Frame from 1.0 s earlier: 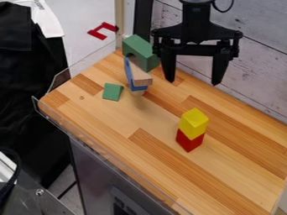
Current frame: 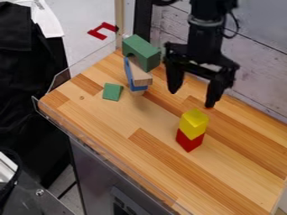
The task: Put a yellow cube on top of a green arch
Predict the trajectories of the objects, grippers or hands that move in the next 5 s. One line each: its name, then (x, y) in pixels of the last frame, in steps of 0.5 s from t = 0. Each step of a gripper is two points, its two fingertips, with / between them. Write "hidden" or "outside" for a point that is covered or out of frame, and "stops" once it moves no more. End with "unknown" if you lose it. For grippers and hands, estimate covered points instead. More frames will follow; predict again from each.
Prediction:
yellow cube: (194, 123) (194, 123) (194, 123) (193, 123) (191, 122) (202, 84) (197, 42) (173, 30) (150, 16) (140, 23) (138, 32)
black robot gripper: (173, 93)/(209, 107) (174, 98)/(205, 116) (174, 109)/(203, 128) (174, 117)/(200, 136) (176, 123)/(197, 136) (187, 87)/(209, 100) (182, 47)/(204, 56) (158, 34)/(181, 42) (135, 20)/(159, 27) (125, 28)/(149, 35) (123, 36)/(147, 42)

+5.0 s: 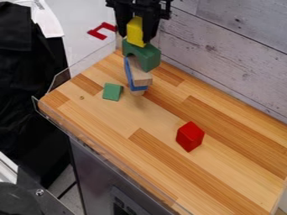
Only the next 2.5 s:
yellow cube: (138, 32) (140, 35) (141, 37) stops
black robot gripper: (123, 36)/(147, 42) (123, 37)/(150, 43) (123, 38)/(154, 45) (136, 42)/(170, 52) (159, 49)/(194, 63) (177, 54)/(213, 72)

